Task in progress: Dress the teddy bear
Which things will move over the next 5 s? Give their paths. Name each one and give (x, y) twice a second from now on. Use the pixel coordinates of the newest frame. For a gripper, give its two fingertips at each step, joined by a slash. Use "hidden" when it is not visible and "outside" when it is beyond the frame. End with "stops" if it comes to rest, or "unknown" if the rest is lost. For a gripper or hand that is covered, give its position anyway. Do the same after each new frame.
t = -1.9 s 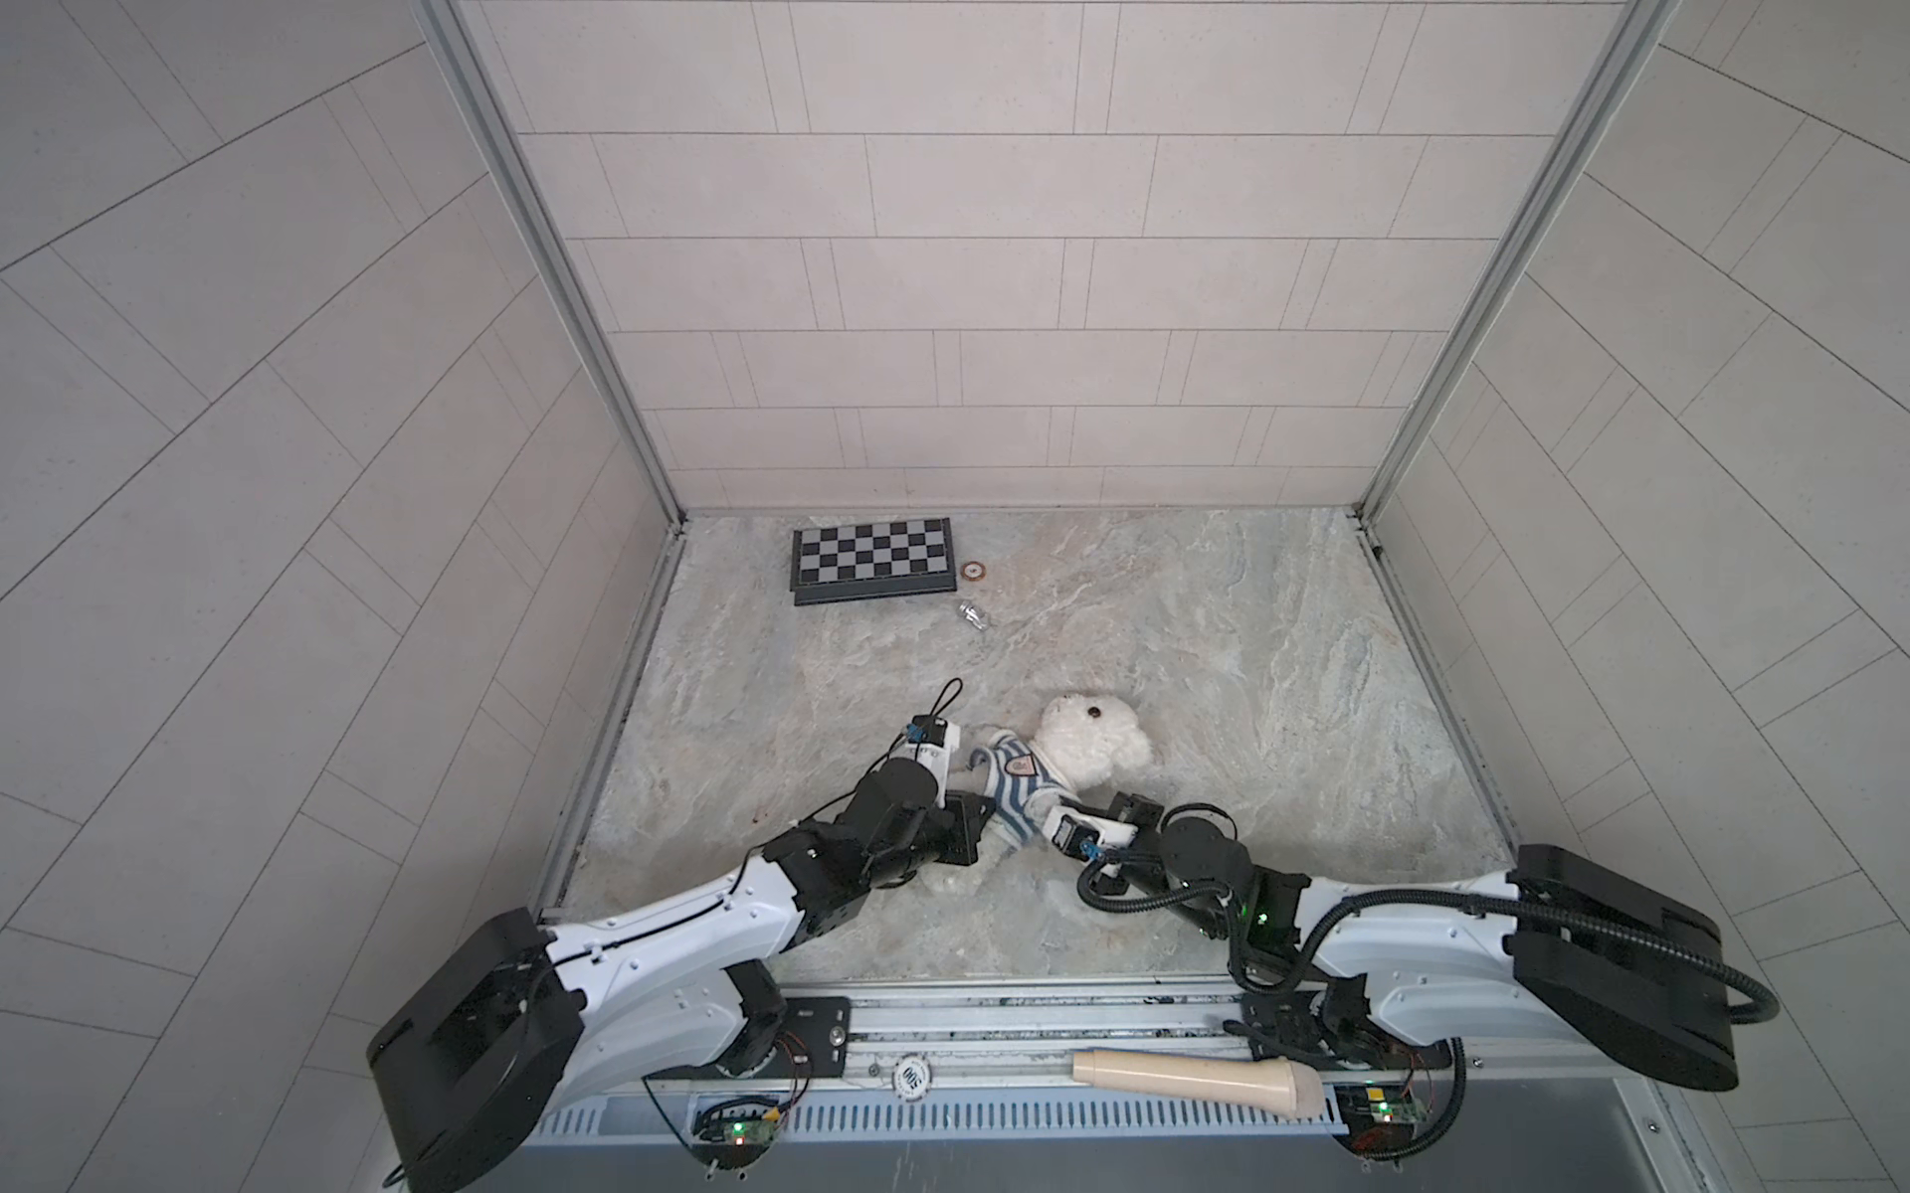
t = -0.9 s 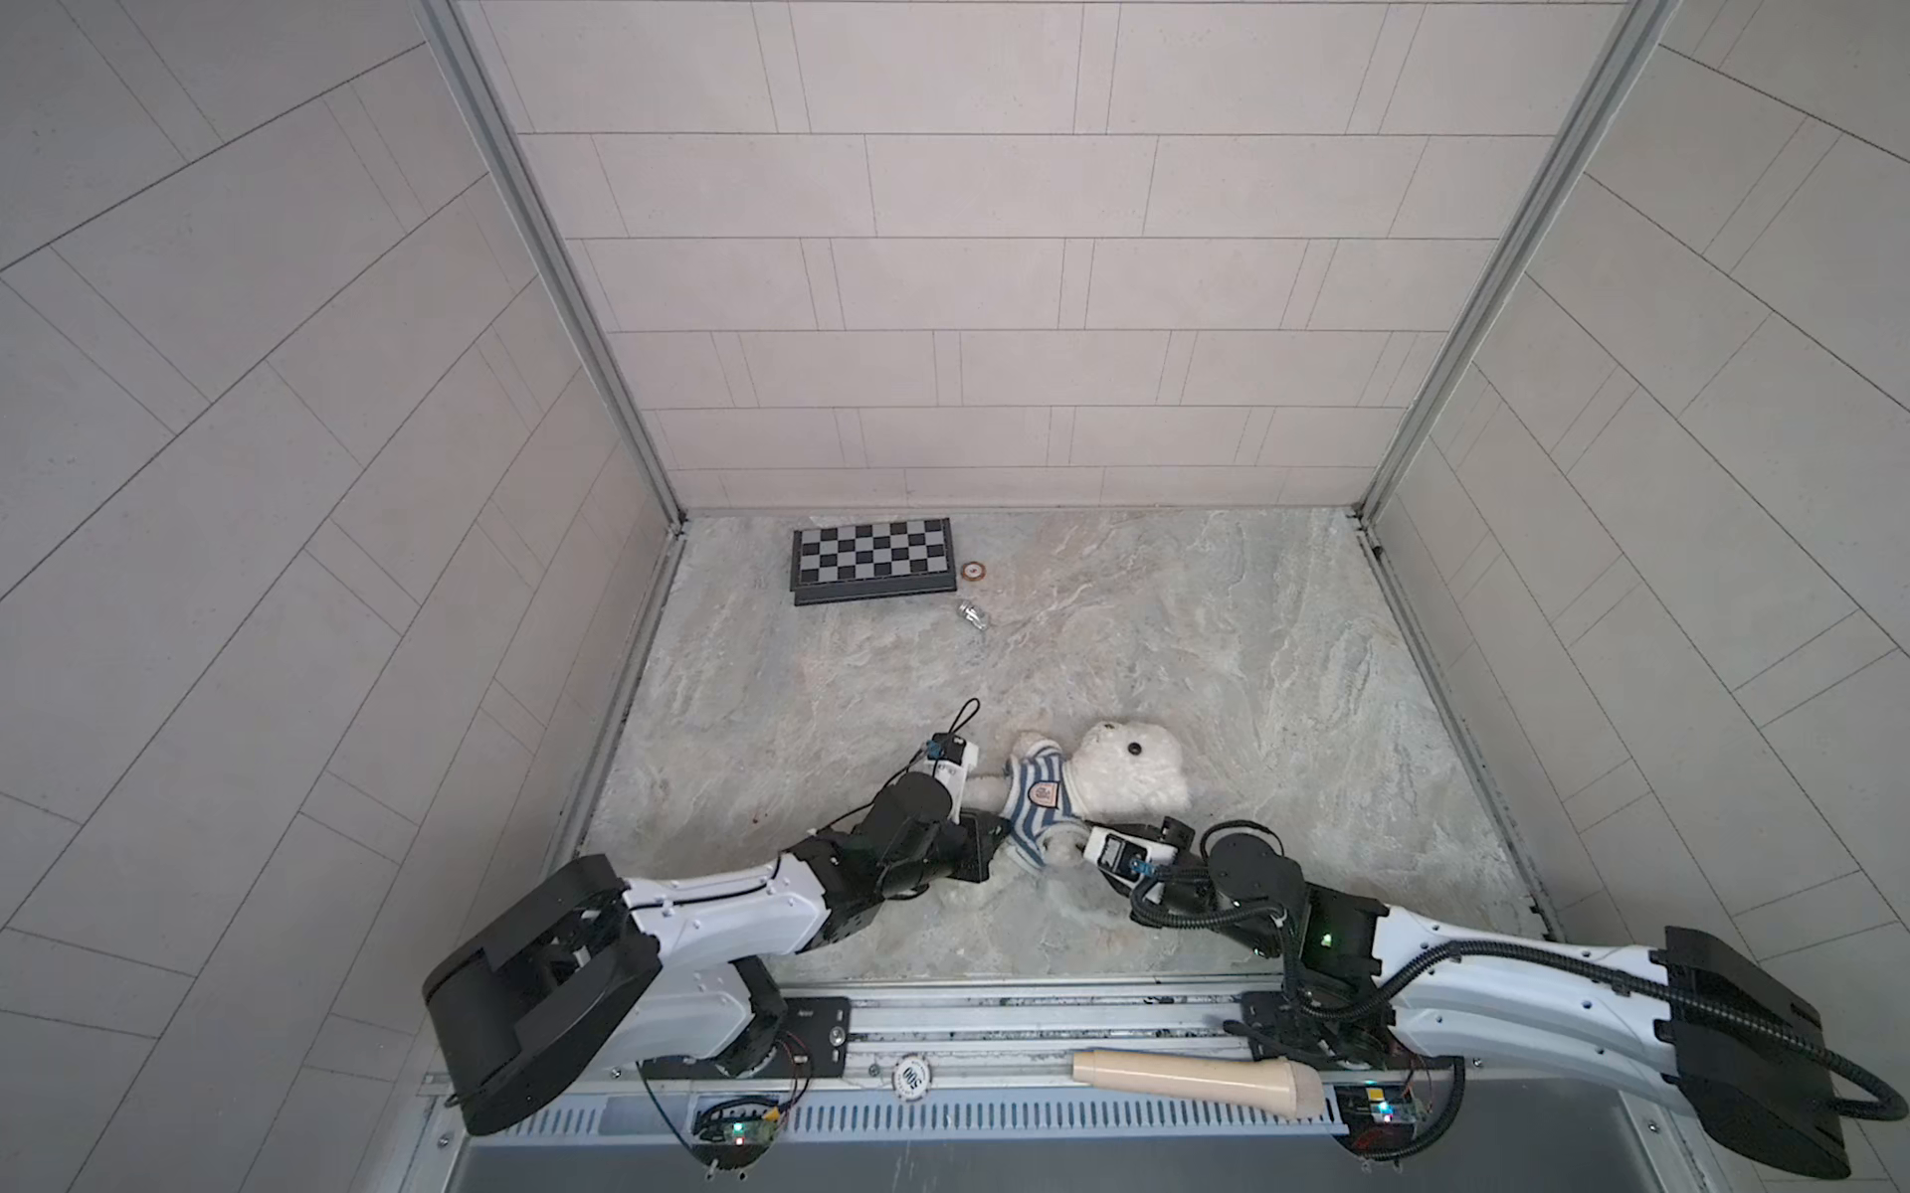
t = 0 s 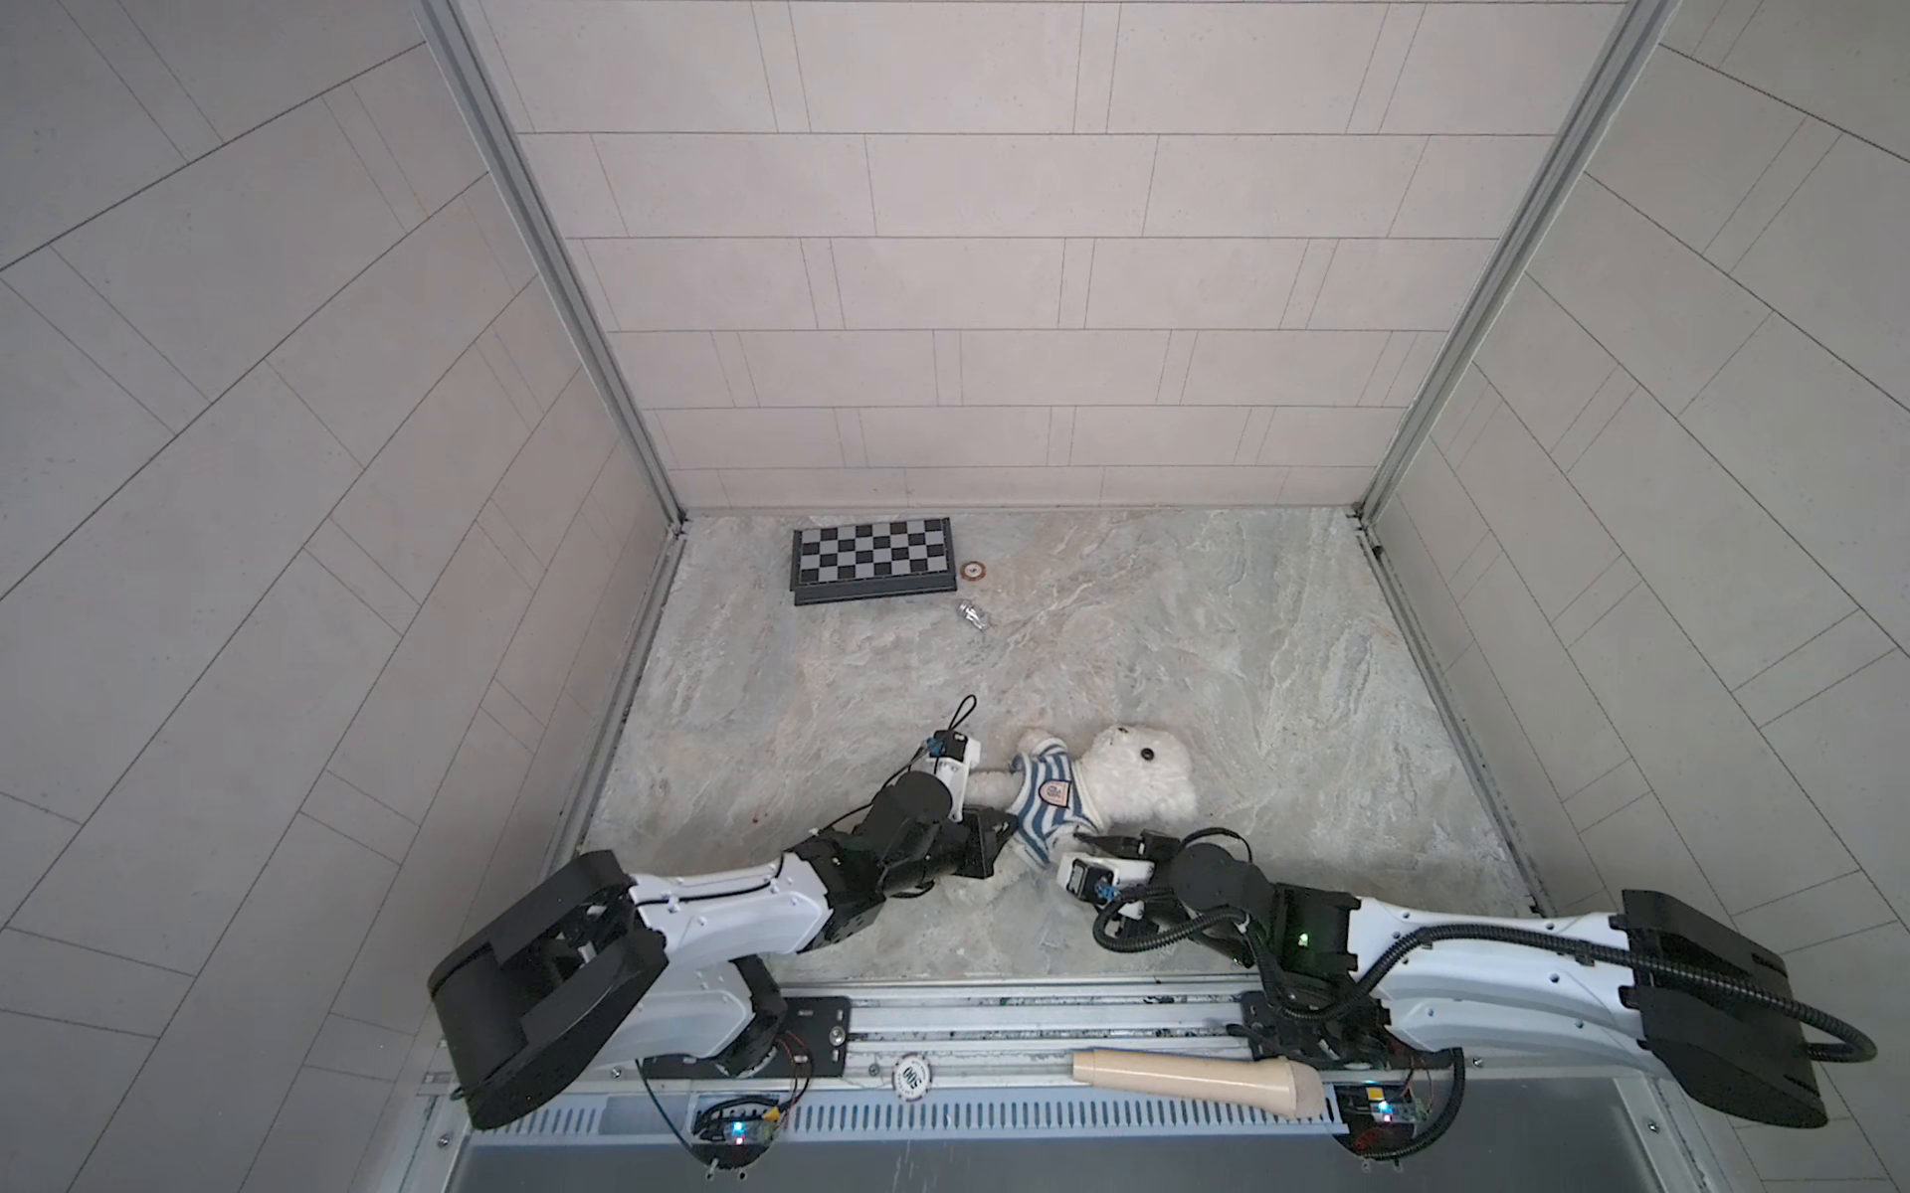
left gripper: (1018, 823)/(1012, 817) (1016, 822)/(1010, 816) (1015, 811)/(1009, 805) (1015, 802)/(1009, 796) (1015, 793)/(1009, 787) (1007, 788)/(1001, 779) (1020, 802)/(985, 780) (1038, 788)/(1001, 777) (1030, 779)/(1018, 771) (1017, 776)/(1011, 767) (1020, 781)/(997, 765)
right gripper: (1068, 856)/(1080, 838) (1068, 839)/(1080, 825) (1074, 820)/(1086, 808) (1080, 811)/(1092, 799) (1077, 796)/(1089, 787) (1085, 775)/(1097, 769) (1082, 770)/(1094, 764) (1076, 774)/(1088, 768) (1074, 775)/(1086, 769) (1079, 790)/(1091, 781) (1082, 774)/(1094, 766)

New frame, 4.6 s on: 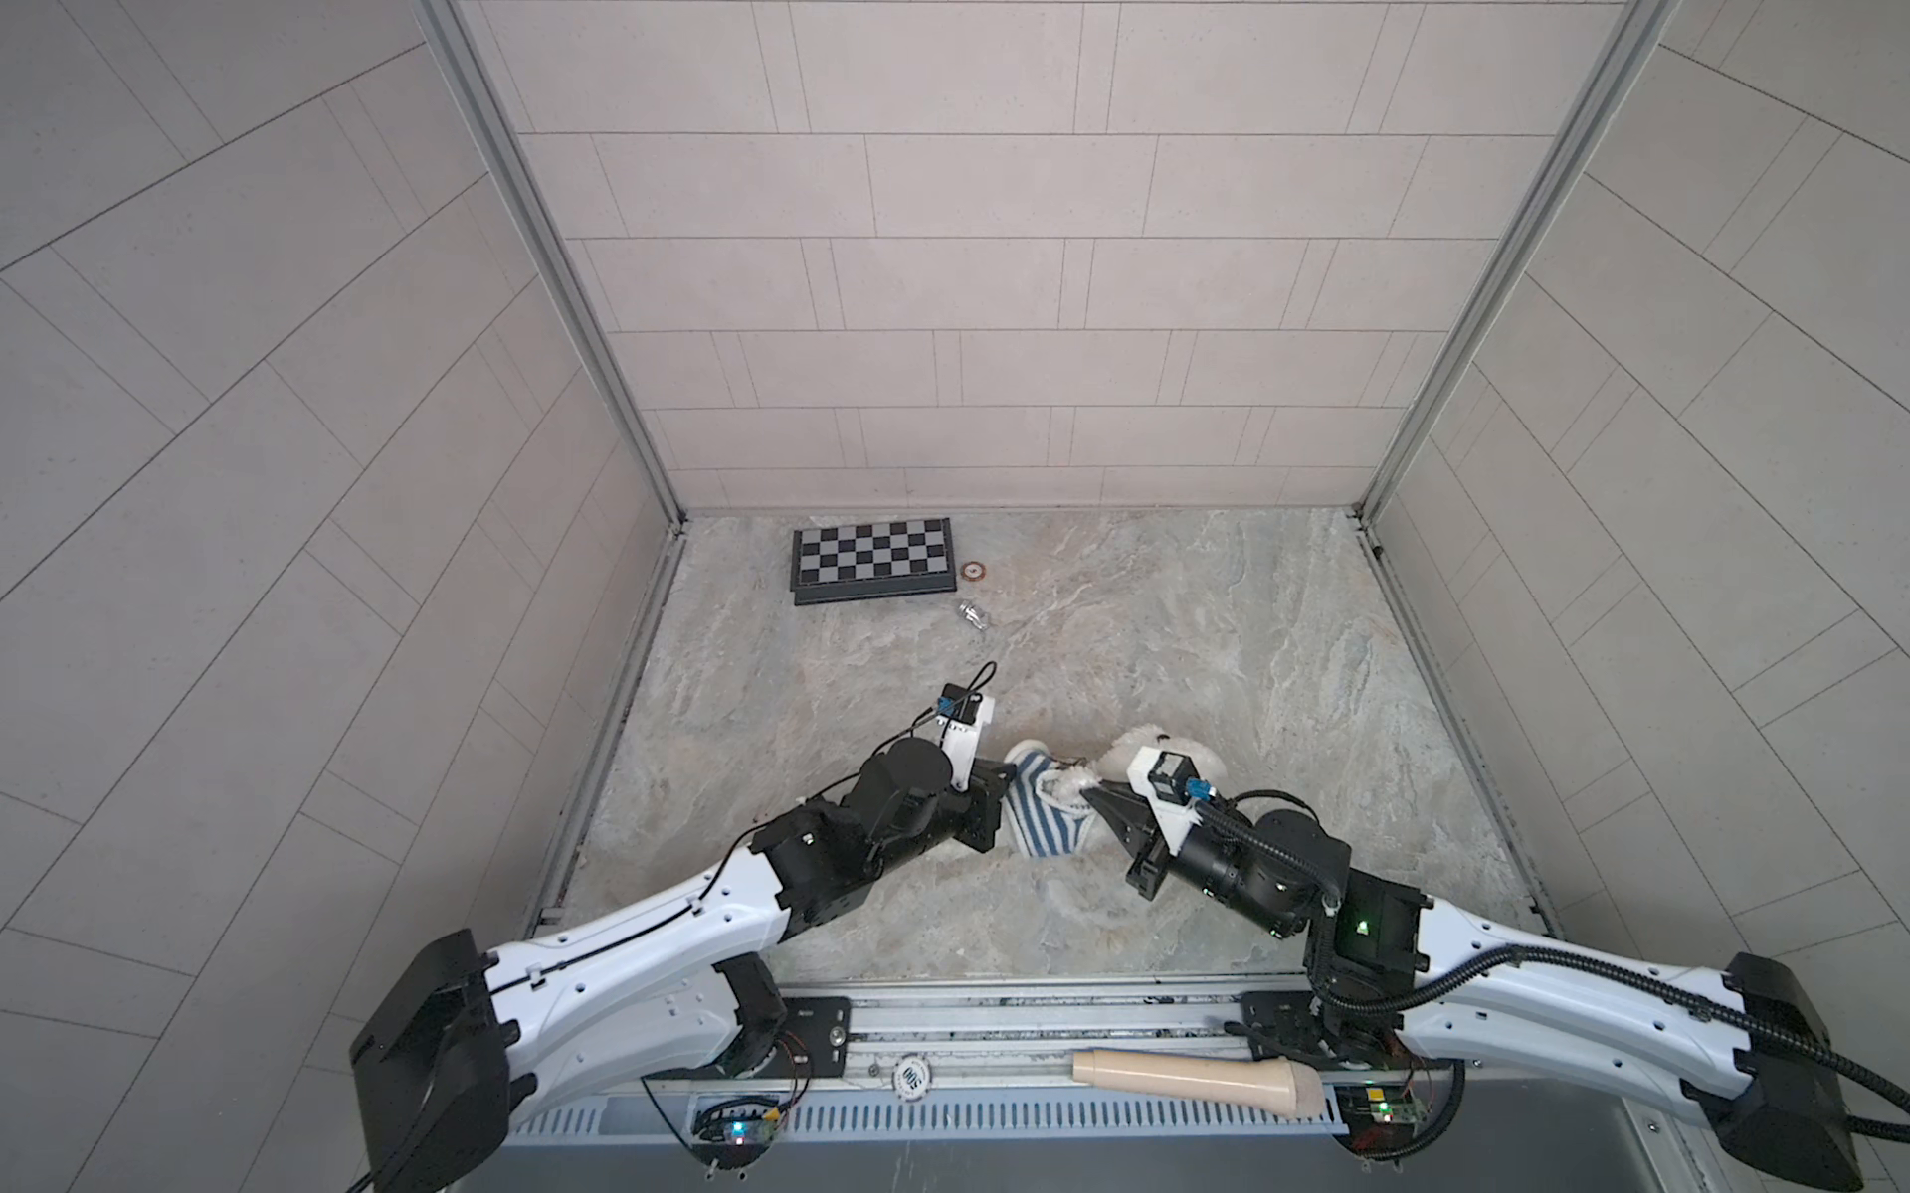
white teddy bear: (1080, 799) (1076, 788) (1074, 780) (1074, 774) (1097, 787) (1130, 846) (1120, 817) (1109, 796) (1107, 791) (1094, 780) (1080, 769)
blue and white striped sweater: (1045, 802) (1052, 798) (1056, 790) (1056, 781) (1079, 795) (1117, 850) (1108, 817) (1095, 796) (1094, 791) (1082, 777) (1068, 763)
left gripper: (1015, 775)/(1009, 767) (1022, 783)/(995, 764) (1017, 800)/(973, 807) (1008, 803)/(971, 817) (1024, 823)/(1002, 820) (1051, 853)/(1040, 842) (1042, 816)/(1033, 804) (1027, 798)/(1018, 786) (1022, 780)/(1013, 770) (1036, 769)/(1028, 761) (1051, 764)/(1045, 755)
right gripper: (1080, 793)/(1092, 784) (1083, 770)/(1095, 761) (1081, 753)/(1093, 746) (1078, 744)/(1090, 738) (1098, 745)/(1110, 739) (1128, 732)/(1151, 724) (1117, 737)/(1140, 735) (1123, 740)/(1139, 737) (1125, 752)/(1140, 747) (1113, 762)/(1128, 755) (1095, 758)/(1109, 751)

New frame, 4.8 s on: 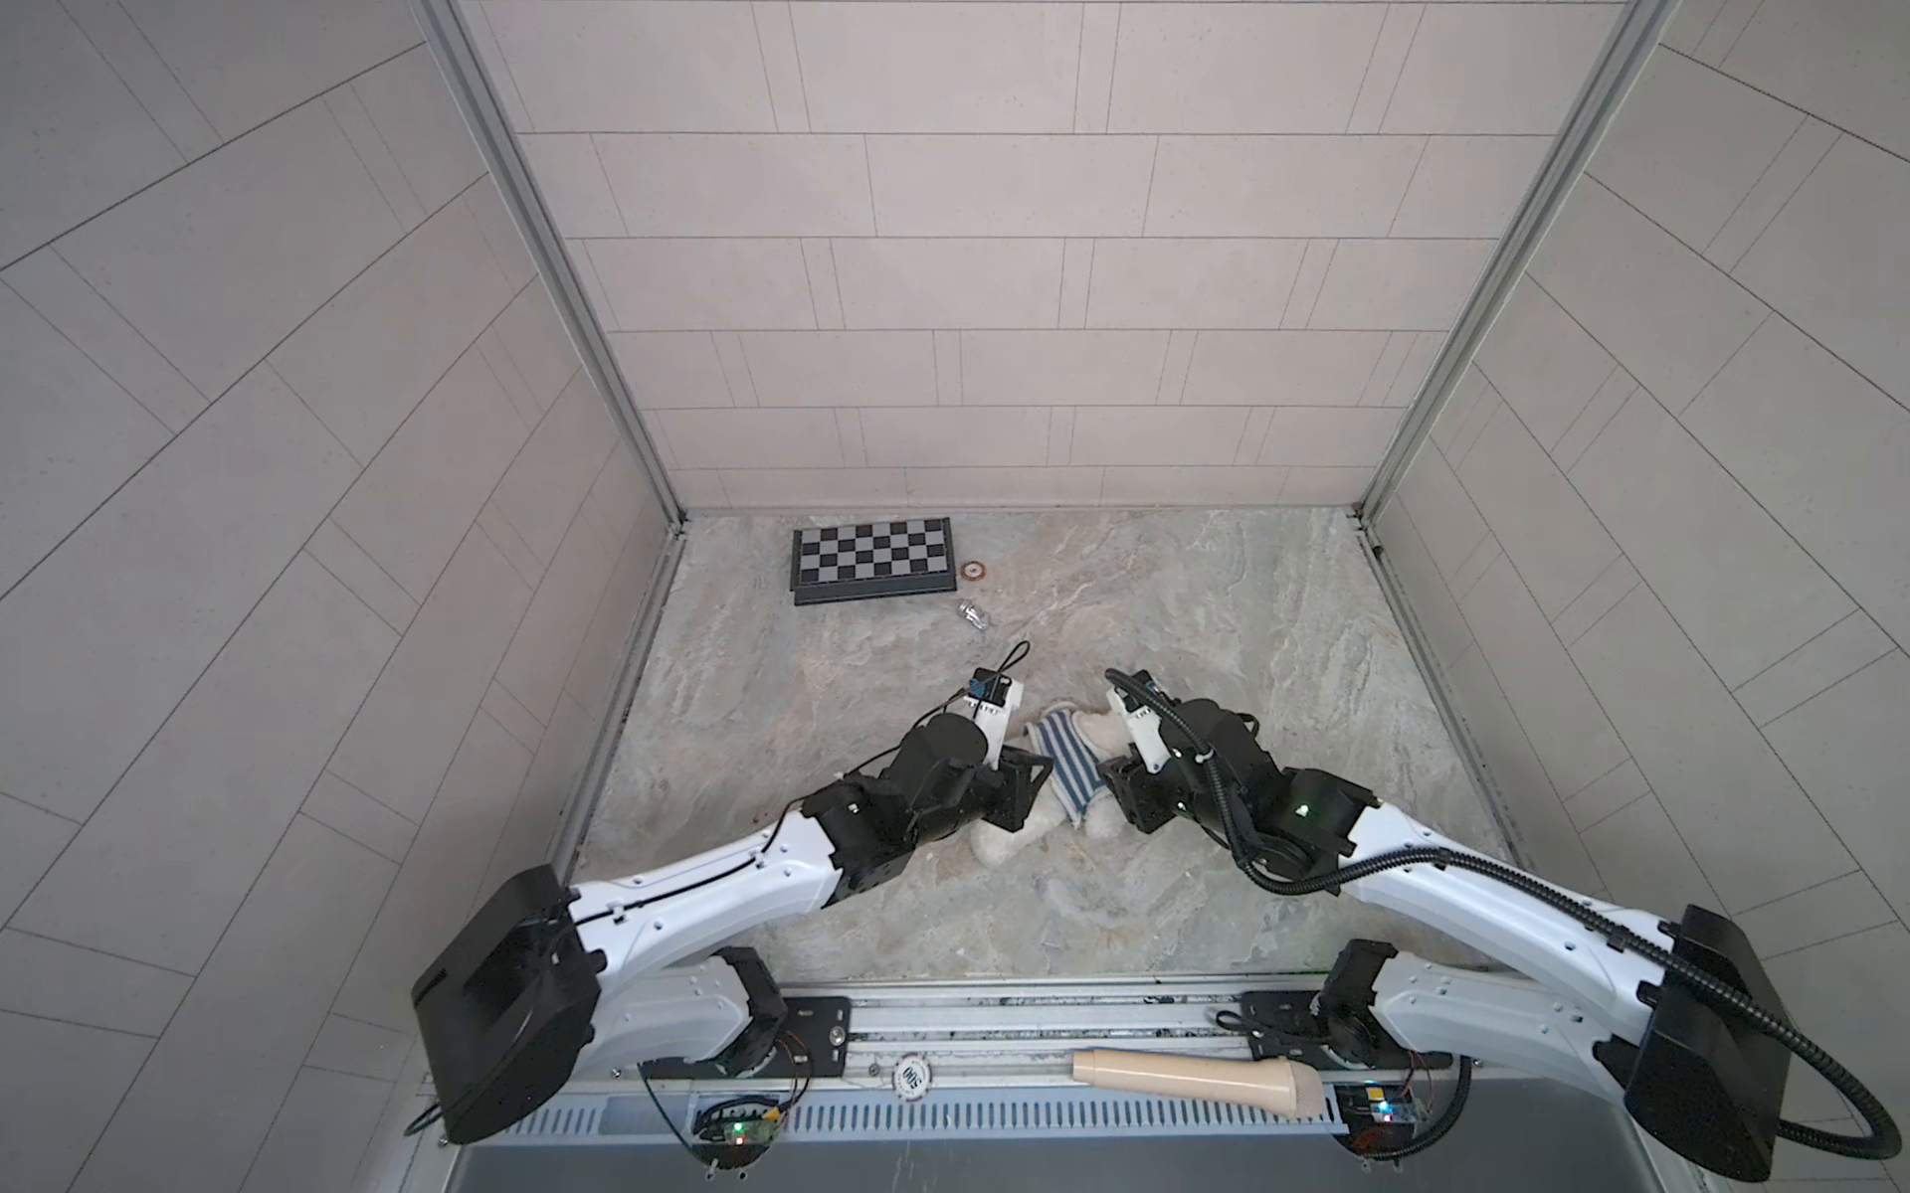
white teddy bear: (1080, 769) (1079, 768) (1080, 767) (1093, 770) (1101, 784) (1082, 802) stops
blue and white striped sweater: (1068, 764) (1068, 762) (1071, 762) (1084, 767) (1091, 781) (1068, 799) (1053, 807) (1053, 811) stops
left gripper: (1050, 767)/(1045, 758) (1052, 761)/(1046, 752) (1054, 761)/(1047, 752) (1050, 775)/(1043, 766) (1046, 778)/(1039, 769) (1039, 776)/(1033, 769) (1038, 783)/(1032, 775) (1024, 789)/(1018, 783) (1018, 790)/(1012, 784) (1018, 790)/(1012, 784) (1045, 795)/(1037, 788)

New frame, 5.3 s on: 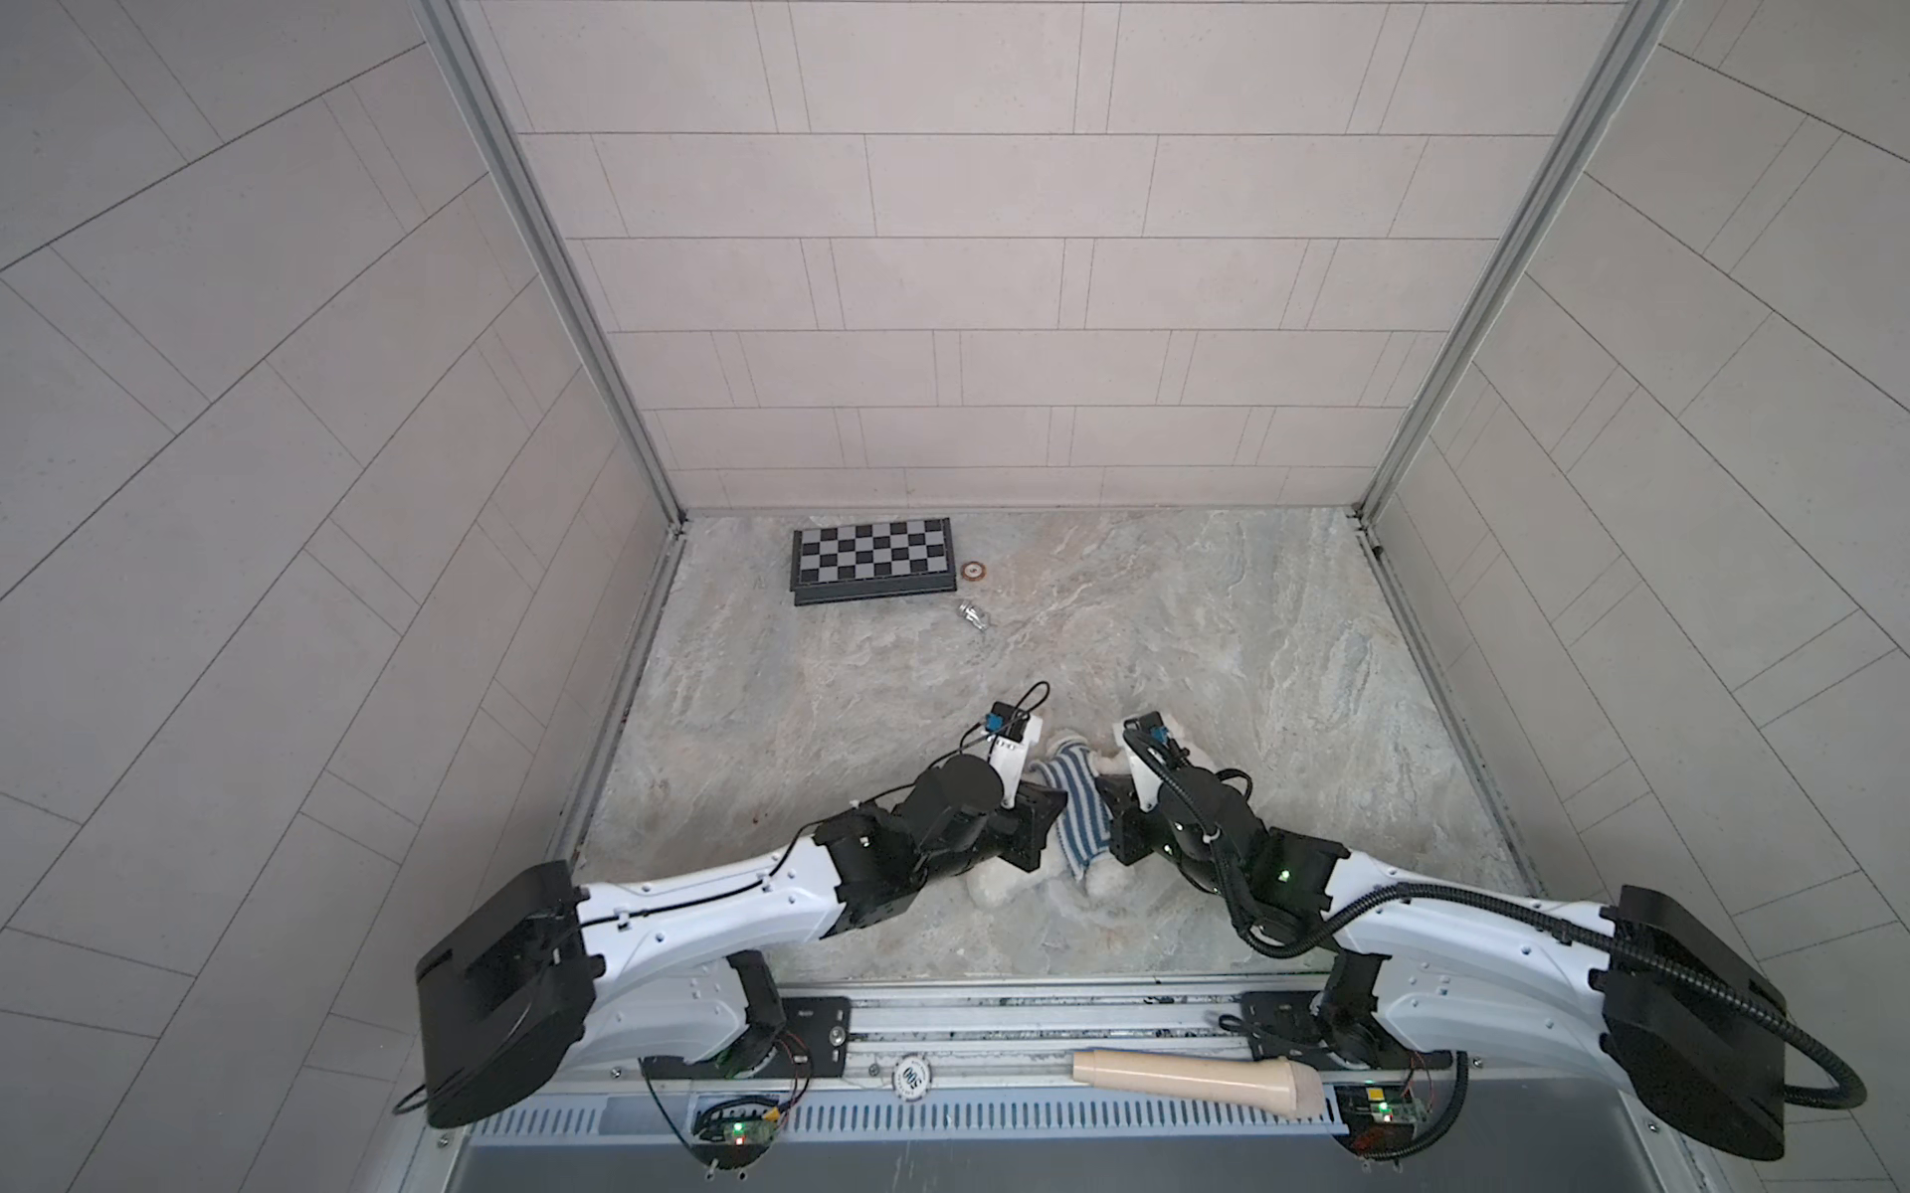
left gripper: (1065, 799)/(1056, 790) (1072, 802)/(1063, 793) (1065, 802)/(1056, 793) (1069, 804)/(1060, 795) (1100, 824)/(1084, 813) (1131, 844)/(1107, 832) (1119, 844)/(1095, 838) (1104, 831)/(1083, 834) (1096, 828)/(1077, 832) (1093, 837)/(1073, 840) (1085, 820)/(1066, 823)
right gripper: (1095, 781)/(1107, 775) (1096, 781)/(1110, 775) (1098, 781)/(1116, 775) (1112, 782)/(1138, 772) (1145, 777)/(1170, 771) (1179, 772)/(1203, 769) (1206, 764)/(1224, 755) stops

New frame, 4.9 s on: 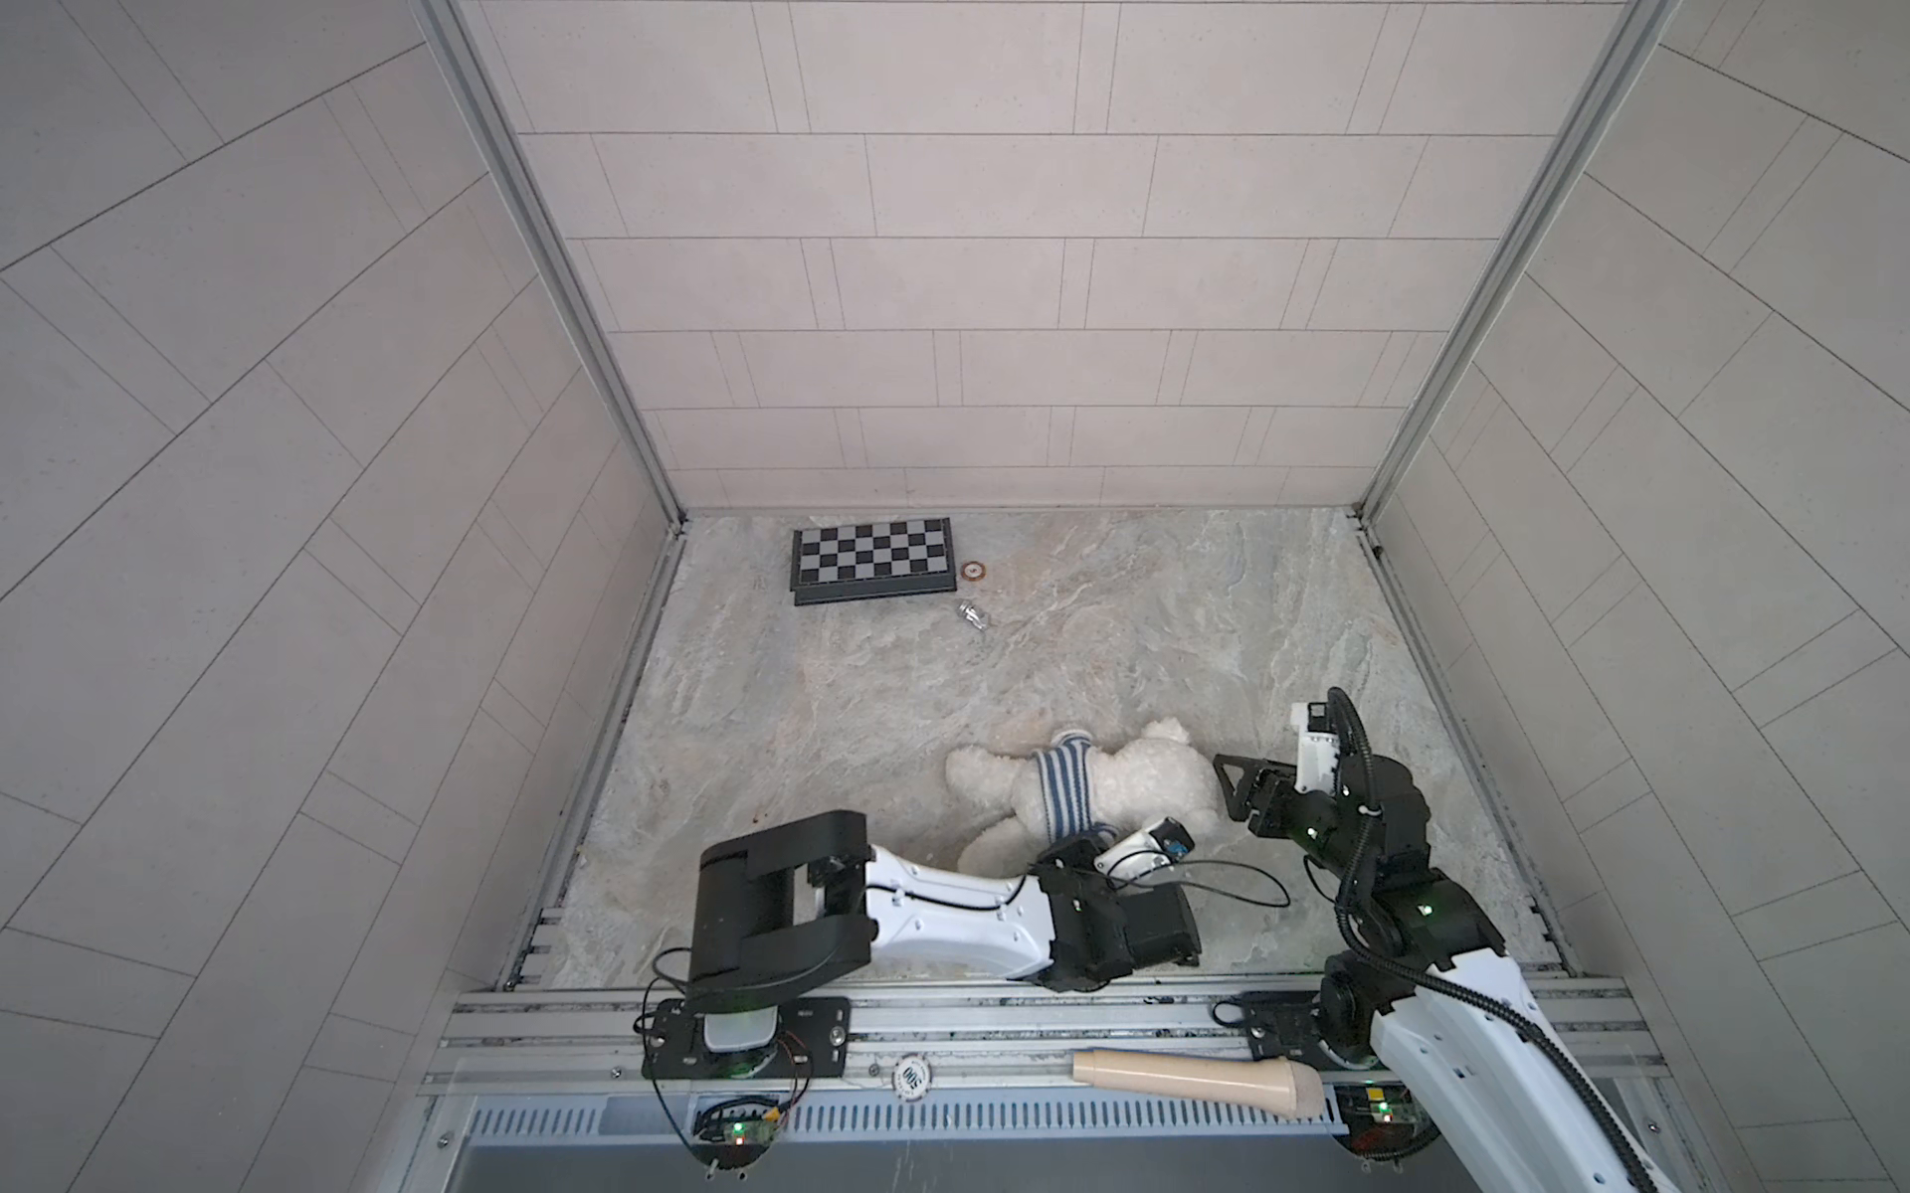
white teddy bear: (1092, 796) (1086, 768) (1130, 755) (1178, 762) (1152, 795) (1152, 808) (1150, 808) (1146, 807) (1140, 805) stops
blue and white striped sweater: (1065, 796) (1074, 776) (1124, 767) (1171, 773) (1144, 795) (1151, 805) (1146, 803) (1139, 801) (1130, 797) stops
left gripper: (1086, 832)/(1065, 838) (1082, 785)/(1069, 781) (1115, 757)/(1108, 748) (1154, 751)/(1148, 742) (1125, 771)/(1119, 763) (1102, 785)/(1096, 776) (1107, 792)/(1099, 784) (1104, 796)/(1095, 787) (1090, 794)/(1082, 786) (1077, 793)/(1071, 784) (1073, 790)/(1067, 781)
right gripper: (1215, 764)/(1230, 758) (1225, 755)/(1262, 753) (1231, 749)/(1277, 745) (1232, 746)/(1277, 737) (1229, 749)/(1274, 737) (1221, 756)/(1265, 745) (1178, 786)/(1215, 767) (1153, 803)/(1183, 777) (1147, 804)/(1173, 775) (1141, 805)/(1163, 772) (1128, 799)/(1153, 768)

